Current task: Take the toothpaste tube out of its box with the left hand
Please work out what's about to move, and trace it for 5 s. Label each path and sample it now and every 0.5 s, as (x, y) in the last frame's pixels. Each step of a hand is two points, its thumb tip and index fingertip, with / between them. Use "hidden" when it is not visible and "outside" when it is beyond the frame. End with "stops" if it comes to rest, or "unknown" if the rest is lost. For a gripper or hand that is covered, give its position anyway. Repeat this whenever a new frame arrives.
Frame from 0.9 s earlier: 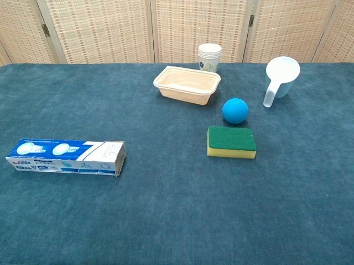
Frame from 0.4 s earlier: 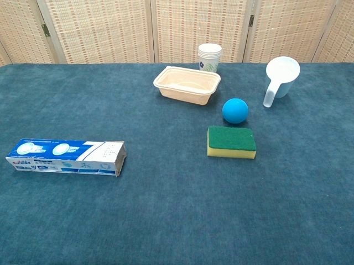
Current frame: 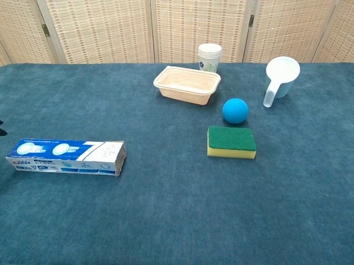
blue and white toothpaste box: (67, 157) (67, 157) (67, 157) (67, 157) (63, 156) (47, 141) (17, 114) (8, 83) (1, 49) (0, 35) (1, 66)
blue and white toothpaste tube: hidden hidden hidden hidden hidden hidden (20, 121) (25, 120) (35, 119) (68, 125) (92, 146)
black robot hand: (0, 179)/(7, 134) (12, 176)/(38, 133) (22, 167)/(42, 132) (26, 163)/(41, 139) (20, 159)/(34, 136) (3, 130)/(17, 109) (0, 87)/(6, 66) outside outside outside outside

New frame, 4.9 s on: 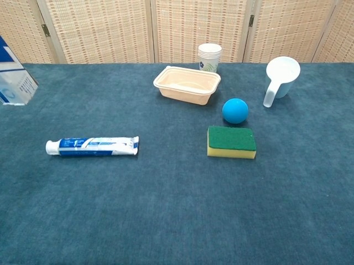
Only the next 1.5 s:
blue and white toothpaste box: (0, 55) (3, 110) (1, 132) (0, 158)

